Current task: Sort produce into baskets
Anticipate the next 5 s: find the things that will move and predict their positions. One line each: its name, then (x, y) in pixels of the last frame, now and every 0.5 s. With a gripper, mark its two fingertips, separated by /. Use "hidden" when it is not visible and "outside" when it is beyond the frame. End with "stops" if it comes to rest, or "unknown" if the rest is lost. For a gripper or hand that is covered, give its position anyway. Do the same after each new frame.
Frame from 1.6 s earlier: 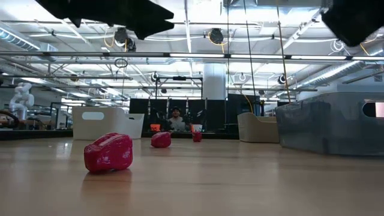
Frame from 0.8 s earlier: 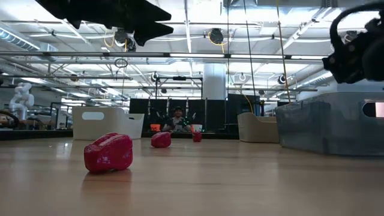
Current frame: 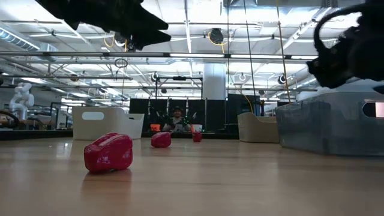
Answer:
green toy vegetable: hidden hidden (185, 18) (149, 65) (133, 82) hidden hidden hidden hidden hidden hidden
robot's left gripper: (171, 38)/(168, 27) (170, 42)/(163, 28) (158, 69)/(153, 61) (139, 62)/(141, 60) (125, 68)/(133, 67) (123, 77)/(130, 76) (124, 77)/(131, 75) (134, 75)/(138, 69) (148, 70)/(148, 61) (161, 100)/(157, 97) (164, 129)/(163, 130)
robot's right gripper: outside (288, 89)/(290, 93) (173, 14)/(175, 19) (141, 57)/(142, 60) (128, 85)/(130, 87) (115, 102)/(121, 104) (143, 96)/(151, 97) (180, 83)/(185, 81) (207, 60)/(213, 55) (241, 54)/(249, 48) (261, 89)/(270, 77)

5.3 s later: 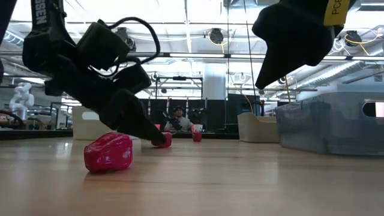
red toy pepper: (161, 140) (163, 140) (176, 141) (182, 142) (184, 142) (184, 142) (184, 142) (189, 137) (240, 94) (289, 73) (302, 74)
robot's left gripper: (165, 140)/(166, 141) (170, 147)/(171, 149) (204, 120)/(205, 119) (231, 98)/(233, 97) (206, 121)/(199, 125) (195, 138)/(193, 141) (190, 145)/(188, 147) (189, 146)/(188, 147) (246, 80)/(249, 77) (305, 74)/(313, 71) (305, 74)/(313, 71)
robot's right gripper: (260, 84)/(269, 73) (260, 84)/(269, 73) (272, 50)/(277, 46) outside outside/(271, 1) (267, 3)/(272, 5) (260, 8)/(267, 9) (259, 9)/(266, 10) (255, 13)/(262, 12) (278, 17)/(282, 17) outside

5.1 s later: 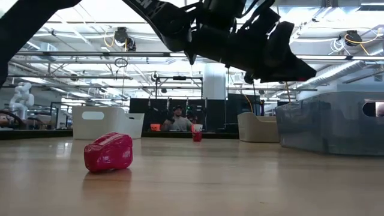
red toy pepper: (302, 74) hidden (328, 144) stops
robot's left gripper: (305, 74)/(313, 71) (298, 78)/(311, 71) (218, 86)/(221, 84) (196, 114)/(209, 111) (192, 137)/(207, 136) (192, 140)/(206, 140) (200, 139)/(203, 139) (260, 79)/(264, 76) (313, 58)/(320, 53) (322, 73)/(334, 68) (284, 79)/(301, 71)
robot's right gripper: outside (319, 26)/(321, 30) (305, 32)/(306, 39) (287, 44)/(288, 48) (287, 56)/(287, 58) (296, 50)/(295, 53) (295, 48)/(294, 52) (292, 45)/(292, 50) (305, 35)/(304, 43) (318, 28)/(315, 36) outside

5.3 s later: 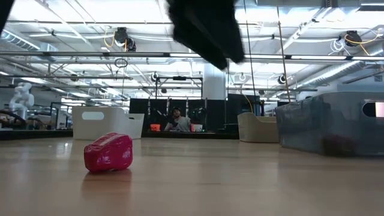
red toy pepper: (109, 152) (109, 152) (109, 152) (110, 153) (112, 153) (153, 132) (258, 82) (316, 67) (319, 73) hidden hidden
robot's left gripper: (227, 68)/(242, 61) (171, 35)/outside (141, 107)/(173, 97) (109, 129)/(141, 127) (112, 162)/(143, 168) (128, 157)/(134, 158) (269, 87)/(283, 85) (315, 68)/(326, 61) (318, 73)/(339, 62) (242, 52)/(257, 43) (122, 50)/(125, 50)

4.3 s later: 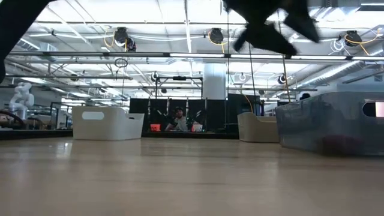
red toy pepper: hidden hidden hidden hidden hidden hidden hidden hidden (191, 46) (283, 46) (341, 72)
robot's left gripper: (297, 52)/(319, 39) (152, 46)/(158, 48) (52, 84)/(45, 90) outside outside outside outside outside (196, 40)/(202, 29) (288, 46)/(296, 36) (337, 74)/(348, 65)

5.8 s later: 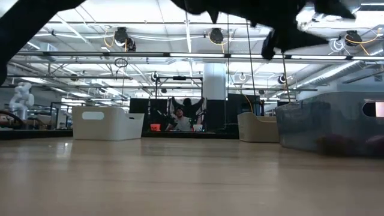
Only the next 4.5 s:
robot's left gripper: (327, 39)/(353, 15) outside outside outside outside outside outside outside outside (365, 33)/(380, 23)

